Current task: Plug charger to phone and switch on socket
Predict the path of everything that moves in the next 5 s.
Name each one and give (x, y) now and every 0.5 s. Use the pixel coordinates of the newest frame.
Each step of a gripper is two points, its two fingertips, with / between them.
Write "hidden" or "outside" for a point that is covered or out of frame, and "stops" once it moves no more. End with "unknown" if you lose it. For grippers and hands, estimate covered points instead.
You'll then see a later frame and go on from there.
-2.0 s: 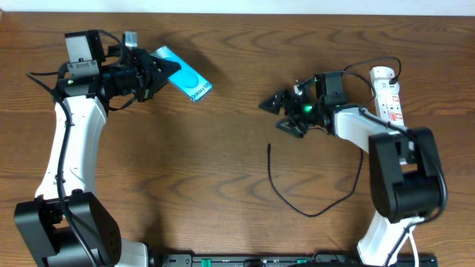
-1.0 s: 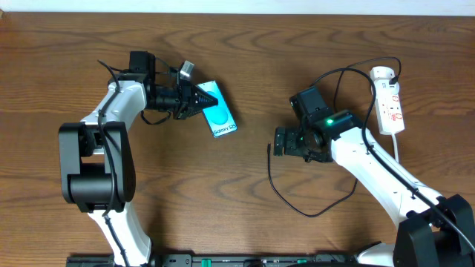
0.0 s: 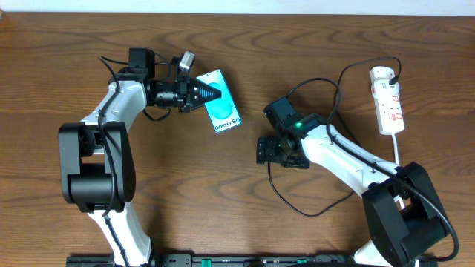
robot's right gripper: (260, 158)/(290, 162) (257, 156)/(285, 160) (254, 156)/(282, 159) (254, 154)/(274, 158) (258, 154)/(273, 157) (263, 157)/(288, 162) (263, 153)/(289, 159) (259, 147)/(284, 152) (255, 150)/(277, 153) stops

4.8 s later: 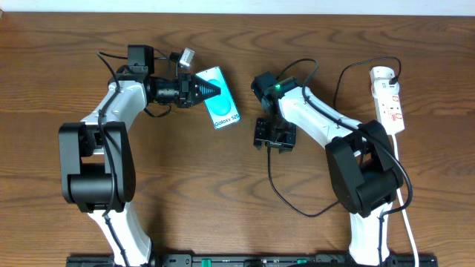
robot's right gripper: (260, 148)/(278, 151) (256, 152)/(274, 154) (258, 152)/(274, 155) (259, 152)/(274, 155) (262, 153)/(274, 155) (259, 156)/(272, 158) (259, 156)/(271, 158) (258, 154)/(270, 156) stops

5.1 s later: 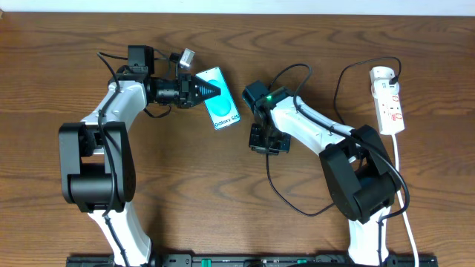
blue Galaxy S25 phone: (217, 98) (217, 98) (217, 98) (216, 98) (215, 97) (215, 95) (213, 88) (202, 79) (193, 63) (196, 56) (201, 58)
black charger cable: (333, 145) (333, 145) (335, 145) (339, 141) (333, 134) (322, 131) (315, 129) (308, 127) (304, 126) stops
robot's left gripper: (219, 91)/(219, 91) (219, 91)/(219, 91) (219, 91)/(219, 91) (216, 90)/(216, 90) (216, 90)/(216, 90) (217, 89)/(217, 89) (216, 85)/(216, 85) (200, 68)/(200, 68) (194, 55)/(194, 55) (196, 48)/(196, 48) (203, 51)/(203, 50)
robot's right gripper: (264, 153)/(267, 154) (266, 153)/(266, 153) (268, 153)/(268, 153) (281, 147)/(281, 147) (269, 124)/(269, 124) (266, 147)/(266, 147) (257, 130)/(257, 130) (238, 114)/(238, 114) (236, 112)/(236, 112) (227, 114)/(227, 114) (228, 113)/(228, 113)

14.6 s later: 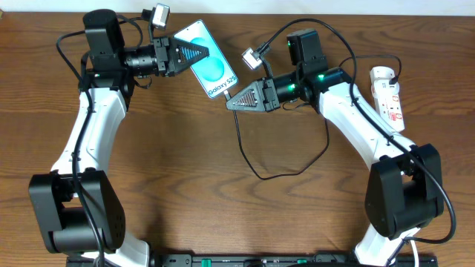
blue Galaxy S25 phone: (206, 59) (207, 59) (209, 61) (215, 67) (215, 67) (215, 66) (216, 66) (208, 63) (195, 59) (181, 55) (180, 55)
black charger cable: (302, 122) (302, 122) (303, 123) (305, 126) (305, 126) (307, 127) (310, 129) stops
robot's left gripper: (207, 53)/(208, 52) (210, 54)/(210, 53) (210, 54)/(210, 54) (218, 59)/(218, 59) (218, 59)/(218, 59) (218, 60)/(218, 60) (218, 60)/(218, 60) (200, 52)/(200, 52) (180, 48)/(180, 47) stops
robot's right gripper: (228, 104)/(228, 104) (228, 104)/(228, 104) (228, 104)/(228, 104) (228, 104)/(227, 102) (226, 103)/(234, 103) (258, 100)/(284, 99) (273, 106)/(304, 103) (251, 113)/(281, 115) (240, 125)/(268, 128) (241, 125)/(269, 129) (236, 119)/(266, 120)

